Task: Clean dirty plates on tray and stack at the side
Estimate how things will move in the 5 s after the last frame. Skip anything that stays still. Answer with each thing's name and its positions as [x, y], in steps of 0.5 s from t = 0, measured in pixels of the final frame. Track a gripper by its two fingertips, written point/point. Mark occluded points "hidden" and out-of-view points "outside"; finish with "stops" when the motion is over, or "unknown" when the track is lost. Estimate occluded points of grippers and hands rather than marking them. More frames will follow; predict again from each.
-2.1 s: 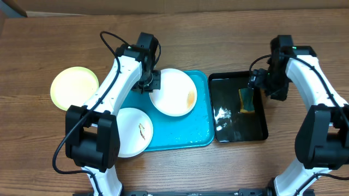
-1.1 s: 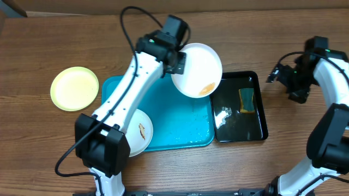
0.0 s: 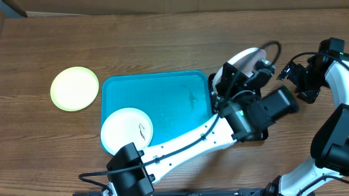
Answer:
white plate with orange smear: [239, 71] [239, 70] [244, 79] [172, 59] [126, 71] [86, 90] [71, 94] [74, 88] stops
robot's left gripper: [225, 64]/[225, 64] [227, 63]/[227, 63] [229, 70]/[229, 70] [151, 53]/[151, 53] [46, 88]/[46, 88] [43, 110]/[43, 110] [49, 111]/[60, 92] [72, 104]/[72, 104] [105, 111]/[109, 108] [103, 124]/[111, 120] [100, 138]/[106, 135]

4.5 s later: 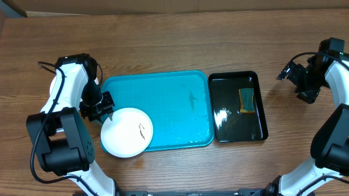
white plate with brown streak: [127, 132] [129, 130] [131, 128] [135, 123] [149, 111] [167, 103] [167, 103] stops
robot's left gripper: [103, 124]/[111, 120] [100, 138]/[106, 135] [101, 145]/[109, 141] [113, 138]/[119, 135] [129, 125]/[137, 121] [146, 118]/[155, 116] [143, 113]/[150, 112] [143, 108]/[145, 108] [140, 107]/[147, 106] [144, 107]/[145, 107] [145, 108]/[146, 108]
robot's right gripper: [278, 79]/[297, 96] [278, 79]/[297, 96] [278, 79]/[297, 96] [278, 79]/[297, 96] [278, 79]/[297, 96] [278, 79]/[297, 96] [278, 79]/[297, 96] [278, 79]/[297, 96] [278, 79]/[297, 96] [274, 74]/[292, 91] [244, 87]/[259, 93]

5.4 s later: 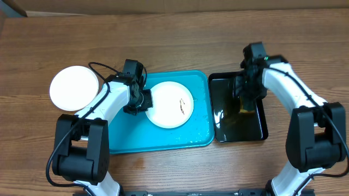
green and yellow sponge: [246, 101] [240, 101] [239, 100] [241, 98] stops
robot's right gripper: [236, 95]/[251, 96] [238, 98]/[239, 98] [230, 96]/[243, 96] [229, 90]/[244, 91] [227, 89]/[247, 89] [229, 81]/[251, 80] [231, 86]/[249, 85] [233, 88]/[242, 88] [232, 97]/[250, 96] [239, 105]/[248, 104] [231, 90]/[253, 89]

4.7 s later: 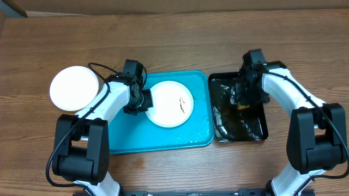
green and yellow sponge: [243, 97] [244, 97] [244, 97] [243, 95] [243, 94] [240, 93] [236, 91] [232, 90] [212, 94] [185, 101] hidden
robot's left gripper: [145, 108]/[146, 108] [145, 108]/[146, 108] [145, 108]/[146, 108] [144, 108]/[147, 108] [145, 109]/[146, 108] [140, 115]/[152, 111] [147, 114]/[147, 114] [143, 115]/[151, 112] stops
robot's right gripper: [233, 100]/[255, 99] [233, 90]/[250, 89] [236, 93]/[242, 93] [240, 89]/[241, 89] [242, 88]/[242, 88] [240, 89]/[240, 89] [240, 93]/[240, 93] [241, 88]/[241, 88] [204, 89]/[205, 89] [175, 100]/[175, 100] [175, 94]/[176, 94]

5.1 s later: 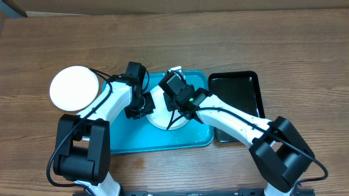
green and yellow sponge: hidden hidden hidden hidden hidden hidden hidden [183, 101] [185, 105] [183, 108] [172, 102]
robot's right gripper: [174, 95]/[177, 94] [172, 99]/[182, 95] [179, 99]/[180, 98] [182, 96]/[183, 96] [185, 98]/[186, 97] [181, 100]/[182, 100] [175, 100]/[175, 100] [177, 103]/[188, 101] [189, 109]/[190, 109] [187, 110]/[187, 110] [170, 108]/[170, 108]

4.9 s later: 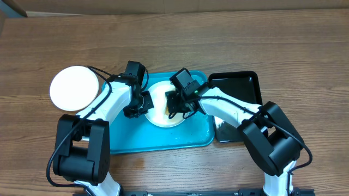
white plate with brown streak: [168, 104] [168, 104] [168, 104] [168, 104] [168, 104] [168, 104] [168, 104] [169, 104] [172, 104] [170, 100] [172, 90]
green and yellow sponge: [172, 103] [173, 95] [166, 100] [173, 97] [189, 95] [215, 95] [240, 95] [246, 95] stops
robot's left gripper: [145, 112]/[145, 112] [145, 112]/[145, 112] [145, 112]/[145, 112] [145, 112]/[145, 112] [145, 112]/[146, 112] [145, 112]/[146, 112] [144, 112]/[146, 112] [143, 111]/[148, 109] [149, 111]/[149, 111] [142, 101]/[142, 101] [142, 88]/[142, 88]
robot's right gripper: [171, 107]/[171, 107] [174, 95]/[174, 95] [166, 104]/[166, 104] [172, 110]/[173, 110] [189, 85]/[189, 85] [242, 86]/[242, 86] [244, 94]/[249, 94] [234, 88]/[259, 90] [235, 80]/[262, 82] stops

